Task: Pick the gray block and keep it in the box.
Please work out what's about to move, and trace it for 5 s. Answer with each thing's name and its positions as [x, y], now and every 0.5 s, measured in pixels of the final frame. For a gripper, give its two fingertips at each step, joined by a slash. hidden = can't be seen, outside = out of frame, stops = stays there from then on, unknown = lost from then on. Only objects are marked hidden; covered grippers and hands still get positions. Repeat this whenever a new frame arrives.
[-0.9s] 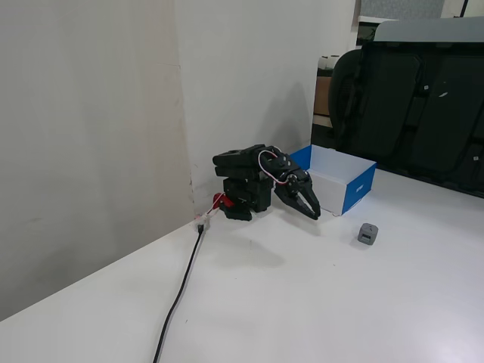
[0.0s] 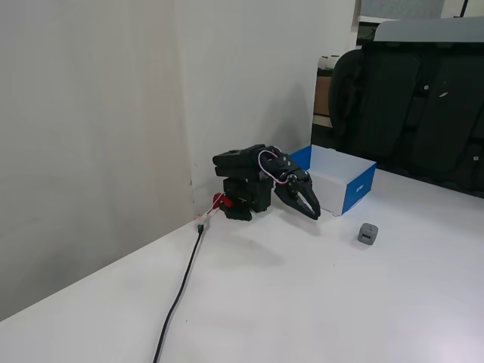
gray block: [368, 234] [368, 234] [368, 234] [368, 234] [368, 234] [368, 234] [366, 233] [369, 192] [366, 183] [362, 184] [357, 185]
black robot gripper: [316, 219]/[319, 216] [319, 216]/[322, 213] [331, 180]/[334, 176] [347, 210]/[364, 206] [356, 222]/[385, 219] [356, 234]/[389, 238] [357, 237]/[379, 241] [361, 199]/[381, 196] [358, 177]/[373, 172] [353, 161]/[362, 156] [347, 146]/[350, 141]

